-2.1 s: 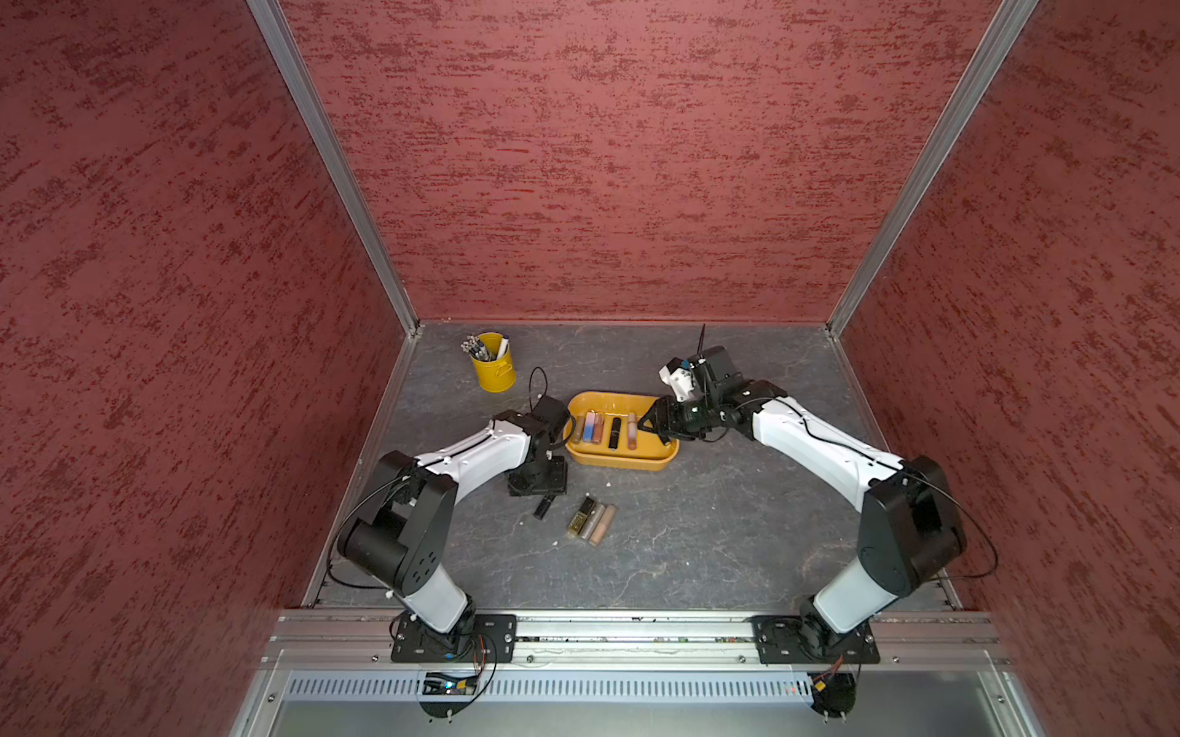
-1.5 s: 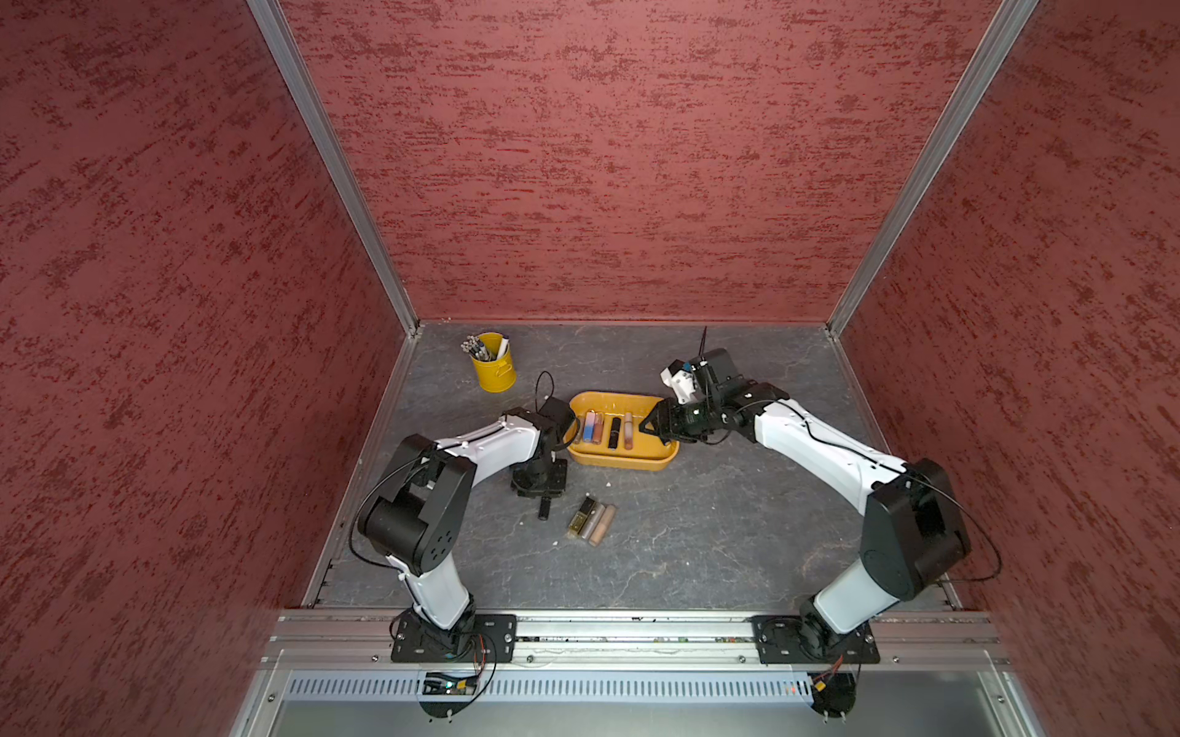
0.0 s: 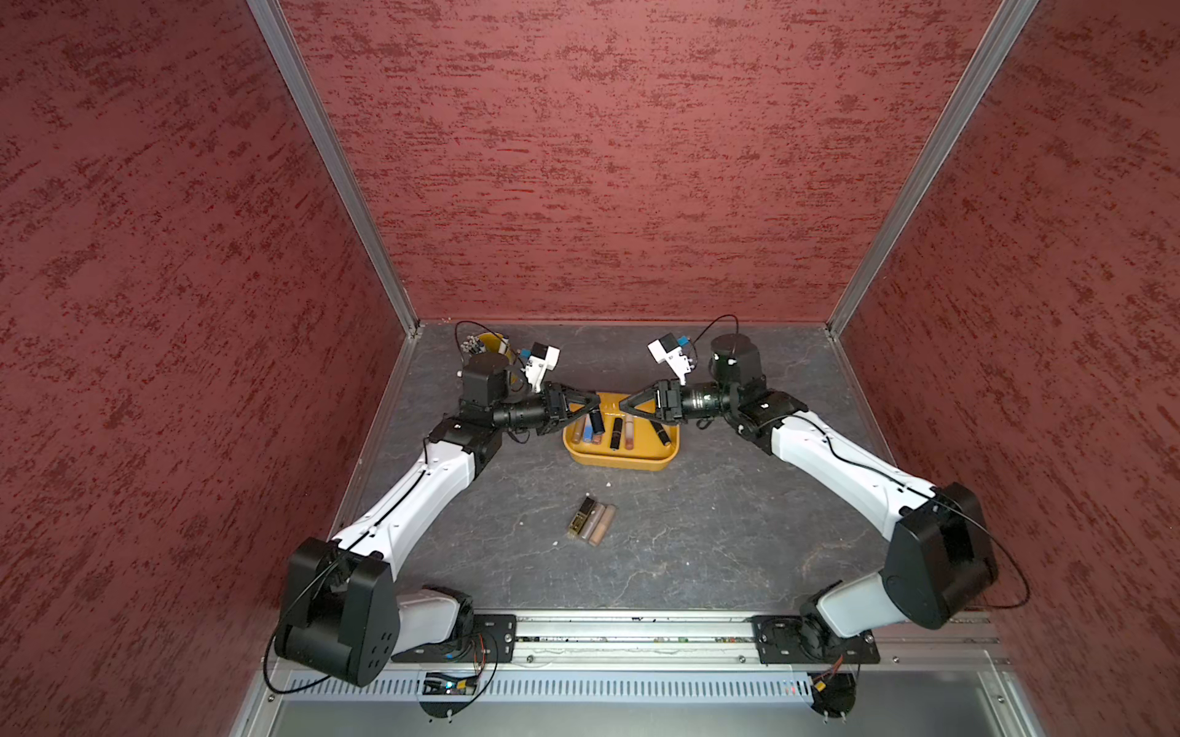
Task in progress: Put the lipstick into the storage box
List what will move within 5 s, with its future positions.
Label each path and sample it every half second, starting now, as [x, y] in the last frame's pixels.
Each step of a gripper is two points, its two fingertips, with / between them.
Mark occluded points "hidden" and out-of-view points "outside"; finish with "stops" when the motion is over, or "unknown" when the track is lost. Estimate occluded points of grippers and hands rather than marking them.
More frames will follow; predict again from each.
black lipstick: [596, 418] [599, 416] [603, 414] [607, 410] [612, 402] [618, 394] [626, 406] [633, 418] [639, 427] stops
robot's left gripper: [595, 404]/[599, 400] [604, 398]/[607, 394] [606, 399]/[609, 396] [607, 401]/[610, 397] [602, 407]/[615, 394] [572, 409]/[592, 399] [545, 449]/[577, 437] [536, 474]/[573, 462] [542, 480]/[580, 469] stops
robot's right gripper: [620, 406]/[625, 409] [609, 415]/[613, 417] [600, 417]/[604, 420] [598, 415]/[600, 417] [597, 412]/[599, 414] [614, 408]/[620, 409] [648, 419]/[656, 419] [641, 433]/[649, 434] [637, 433]/[645, 434] stops

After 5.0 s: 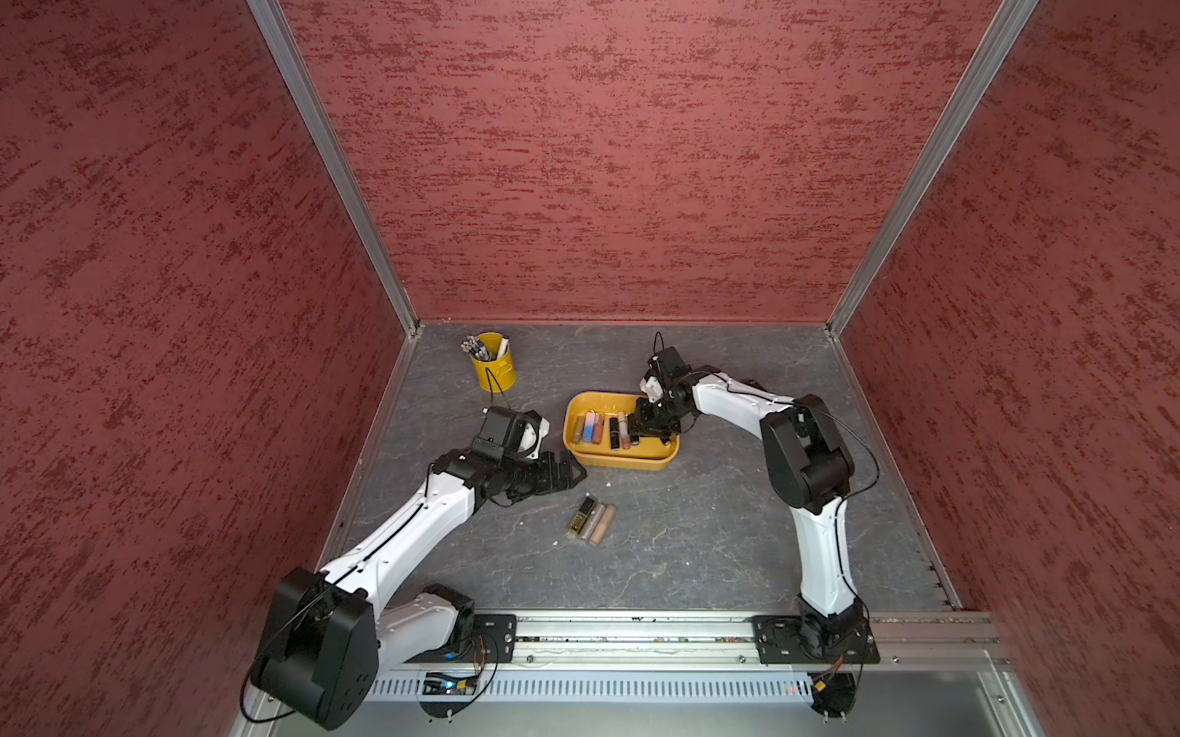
robot's left gripper: [548, 484]/[585, 475] [548, 484]/[585, 475] [556, 488]/[596, 487] [557, 488]/[598, 494] [567, 501]/[603, 512] [594, 520]/[621, 531] [599, 530]/[622, 539] [596, 531]/[618, 542] [595, 536]/[615, 547] stops
robot's right gripper: [631, 430]/[642, 433] [625, 428]/[635, 432] [627, 414]/[640, 418] [650, 427]/[664, 429] [647, 460]/[661, 461] [668, 469]/[683, 471] stops

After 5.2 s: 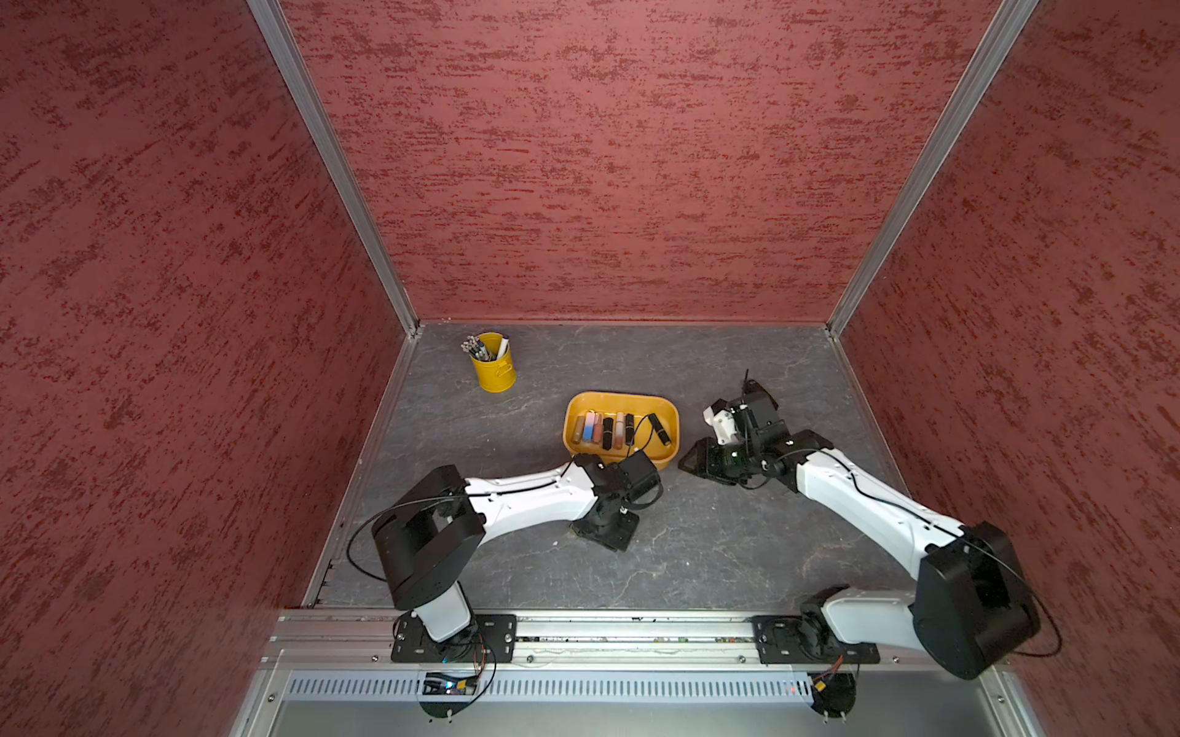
beige-pink lipstick: hidden [629, 457] [640, 441] [639, 444] [638, 443] [639, 424] [642, 418] [642, 432] stops
robot's left gripper: [607, 537]/[616, 542] [626, 475]/[634, 476] [643, 464]/[649, 464] [641, 460]/[646, 460] [634, 459]/[648, 459] [599, 448]/[625, 448] [555, 469]/[591, 461] [550, 485]/[587, 478] [557, 504]/[598, 501] [563, 507]/[605, 508] [562, 511]/[605, 513]
robot's right gripper: [679, 465]/[694, 469] [666, 416]/[674, 425] [646, 413]/[651, 420] [628, 425]/[632, 429] [627, 426]/[628, 429] [626, 396]/[631, 398] [635, 402]/[643, 403] [635, 422]/[643, 422] stops

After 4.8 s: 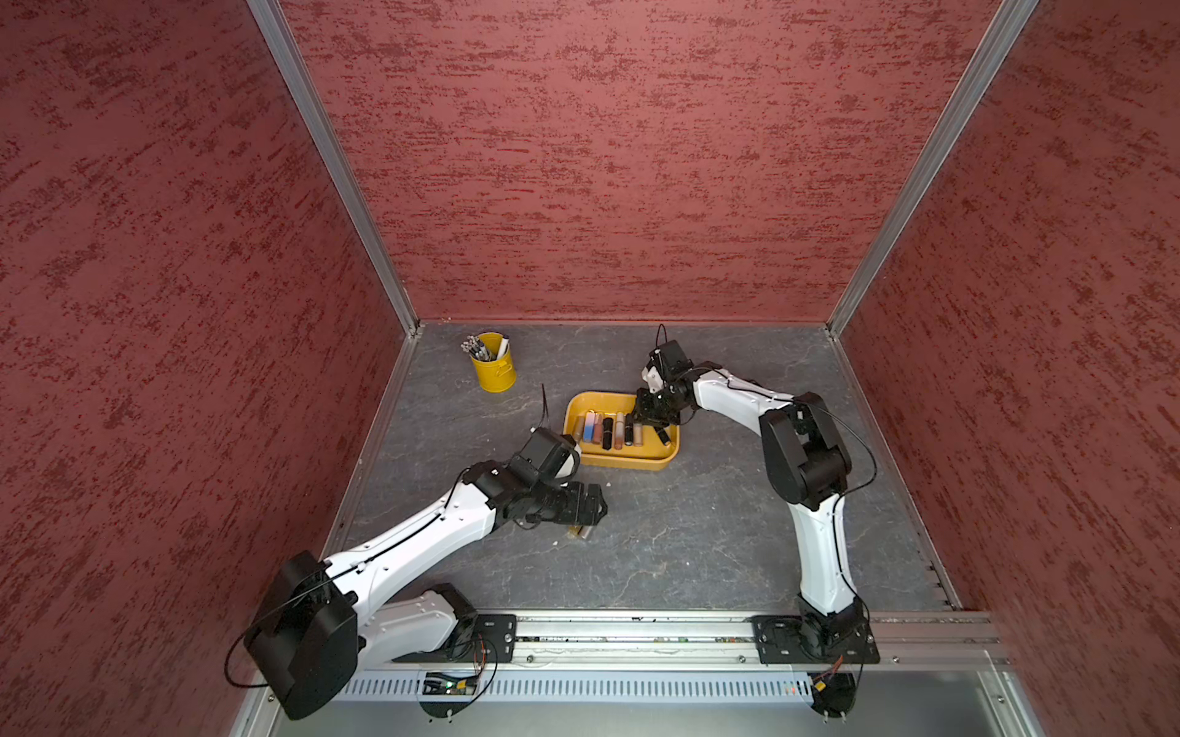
robot's left gripper: [563, 510]/[606, 512] [563, 510]/[606, 513] [566, 510]/[609, 514] [574, 510]/[617, 517] [578, 517]/[619, 526] [581, 520]/[622, 531] [584, 521]/[625, 532] [572, 517]/[614, 528] [590, 513]/[632, 527] [599, 532]/[636, 547] [599, 537]/[626, 552]
robot's right gripper: [633, 418]/[642, 420] [631, 417]/[643, 420] [631, 413]/[647, 418] [642, 405]/[659, 409] [658, 442]/[675, 447] [657, 442]/[674, 448] [657, 443]/[674, 449] [657, 443]/[674, 448] [659, 452]/[676, 458] stops

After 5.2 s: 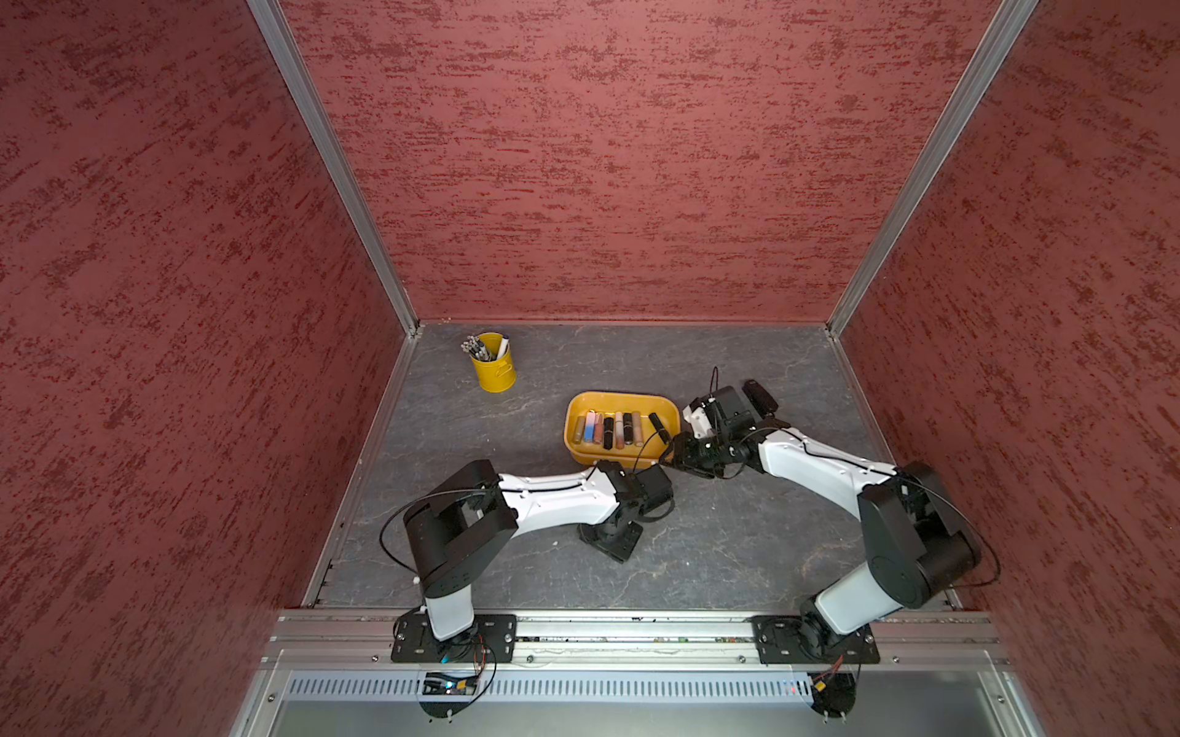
silver lipstick: hidden hidden hidden [624, 435] [629, 434] [626, 433] [624, 427] [636, 413] [649, 426] stops
robot's left gripper: [598, 541]/[617, 553] [603, 543]/[612, 549] [604, 490]/[613, 491] [628, 454]/[633, 454] [630, 452]/[635, 452] [627, 451]/[632, 451] [609, 444]/[631, 443] [558, 450]/[592, 447] [539, 467]/[578, 464] [537, 473]/[576, 469] [537, 477]/[576, 473]
robot's right gripper: [661, 460]/[677, 466] [661, 458]/[678, 464] [657, 426]/[672, 433] [637, 402]/[643, 408] [623, 411]/[627, 415] [618, 415]/[620, 417] [614, 409]/[617, 410] [632, 393]/[641, 394] [643, 412]/[653, 411] stops

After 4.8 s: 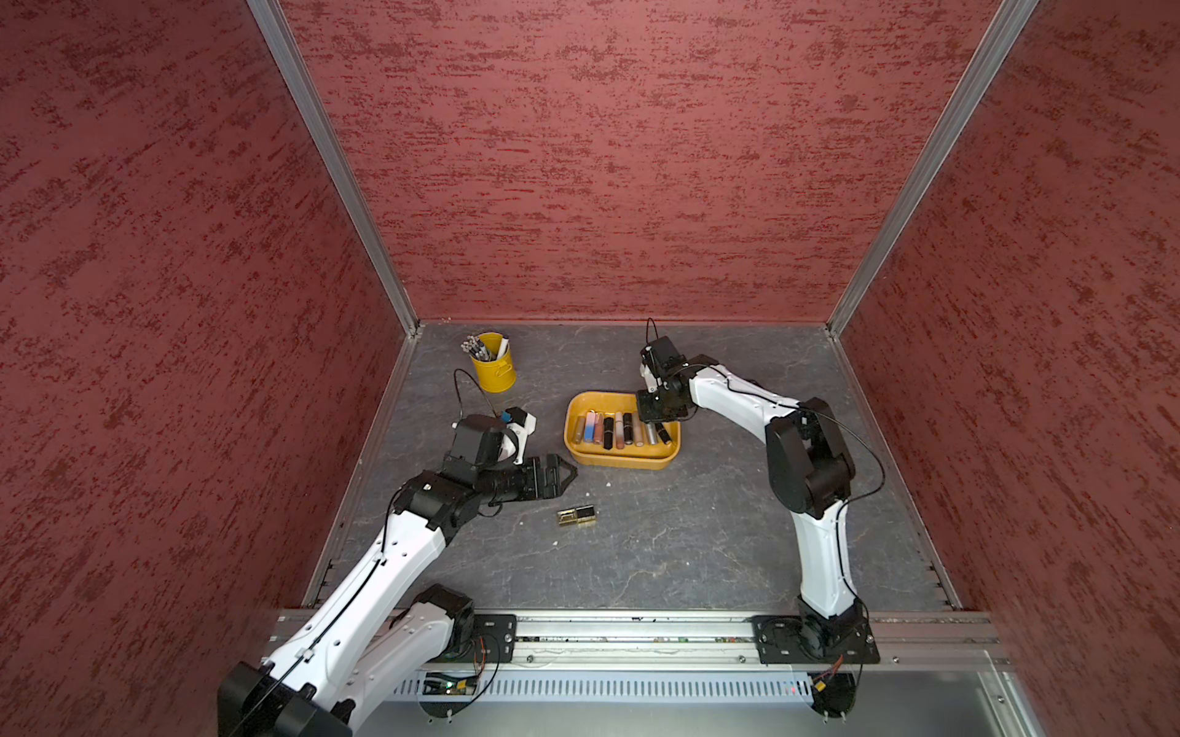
robot's left gripper: [537, 476]/[576, 473] [538, 483]/[577, 478] [540, 492]/[579, 486] [542, 490]/[581, 487] [567, 476]/[600, 503] [566, 485]/[587, 522] [558, 497]/[575, 530] [556, 501]/[572, 534] [560, 507]/[573, 532] [569, 512]/[573, 521] [578, 509]/[583, 518]
robot's right gripper: [644, 416]/[653, 416] [641, 418]/[650, 418] [636, 418]/[650, 418] [635, 418]/[652, 419] [651, 410]/[670, 411] [662, 440]/[682, 443] stops

